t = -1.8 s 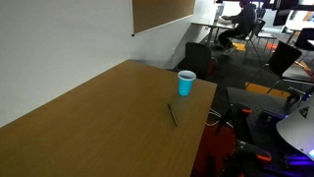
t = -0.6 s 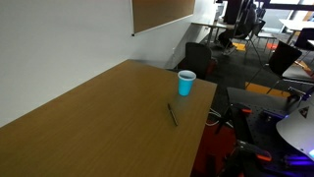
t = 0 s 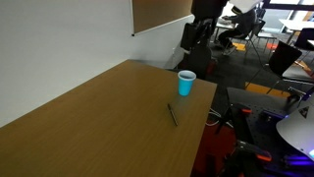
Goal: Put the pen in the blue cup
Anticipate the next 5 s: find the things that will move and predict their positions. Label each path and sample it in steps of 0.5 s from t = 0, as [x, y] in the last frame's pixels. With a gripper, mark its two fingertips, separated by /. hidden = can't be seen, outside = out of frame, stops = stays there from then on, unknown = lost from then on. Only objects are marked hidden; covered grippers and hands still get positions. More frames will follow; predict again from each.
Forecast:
gripper: [200, 49]/[187, 59] [199, 54]/[186, 64] [197, 64]/[183, 72] [194, 81]/[178, 88] [189, 88]/[171, 93] [182, 93]/[165, 98] [177, 99]/[161, 104] [178, 104]/[162, 109] [179, 106]/[163, 111] [180, 108]/[165, 113] [174, 110]/[167, 112]

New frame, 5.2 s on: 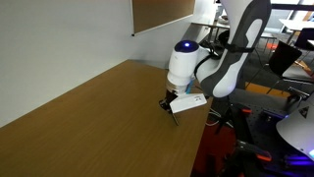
dark pen: [173, 115] [171, 116] [168, 106] [164, 93] [156, 80] [151, 77] [151, 72] [152, 62] [153, 58] [158, 57] [165, 58]
gripper: [172, 111]/[169, 112] [170, 111]/[168, 112] [166, 105]/[164, 105] [162, 91]/[160, 92] [152, 77]/[150, 78] [149, 76]/[146, 77] [148, 71]/[146, 72] [151, 60]/[149, 61] [152, 54]/[150, 55] [158, 51]/[155, 51] [168, 49]/[165, 49]

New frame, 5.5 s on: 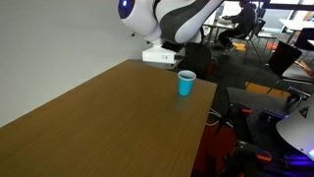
dark pen: [173, 58] [183, 60] [189, 62] [191, 62] [190, 67] hidden hidden hidden [184, 81] stops
gripper: [178, 51]/[176, 51] [188, 54]/[185, 54] [196, 54]/[194, 54] [200, 51]/[198, 51] [197, 51]/[195, 51] [192, 53]/[189, 54] [189, 60]/[186, 60] [190, 62]/[181, 63] [190, 57]/[175, 58] [187, 45]/[171, 44] [175, 40]/[158, 38]

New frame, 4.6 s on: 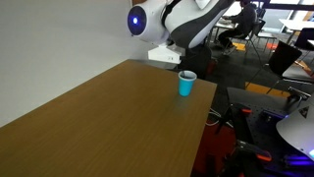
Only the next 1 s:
gripper: [186, 42]/[170, 41] [171, 41]/[154, 40] [157, 48]/[139, 49]

